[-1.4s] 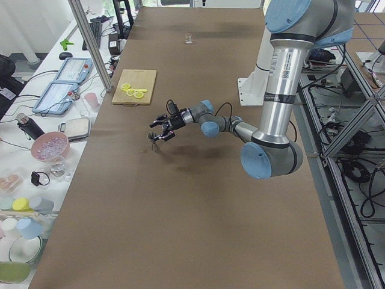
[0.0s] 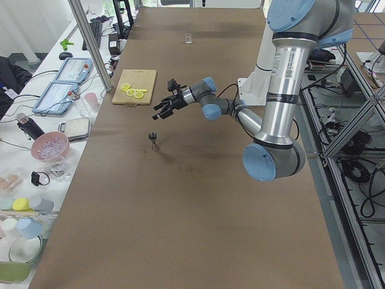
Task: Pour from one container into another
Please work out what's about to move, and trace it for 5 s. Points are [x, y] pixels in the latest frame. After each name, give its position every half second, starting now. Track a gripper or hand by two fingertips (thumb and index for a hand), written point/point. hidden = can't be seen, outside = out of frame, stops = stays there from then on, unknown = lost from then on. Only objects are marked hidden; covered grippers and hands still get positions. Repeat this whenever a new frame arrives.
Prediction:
robot's left gripper: [153, 119]/[154, 110] [156, 112]/[161, 106] [160, 104]/[168, 99] [158, 98]/[170, 95] [159, 97]/[172, 94] [154, 102]/[168, 97] [147, 111]/[162, 105] [144, 136]/[158, 126] [152, 162]/[161, 147] [164, 192]/[170, 173] [184, 219]/[189, 197]

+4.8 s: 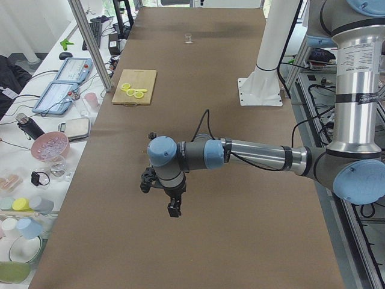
human hand: outside outside outside outside outside outside outside [45, 54]/[49, 55] [51, 50]/[56, 50] [57, 47]/[62, 44] [61, 44]/[67, 41]
robot's left gripper: [178, 212]/[182, 190] [190, 221]/[193, 199] [184, 214]/[187, 192] [183, 213]/[186, 191] [183, 213]/[186, 191] [182, 213]/[186, 191] [182, 212]/[185, 190] [181, 212]/[184, 190] stops

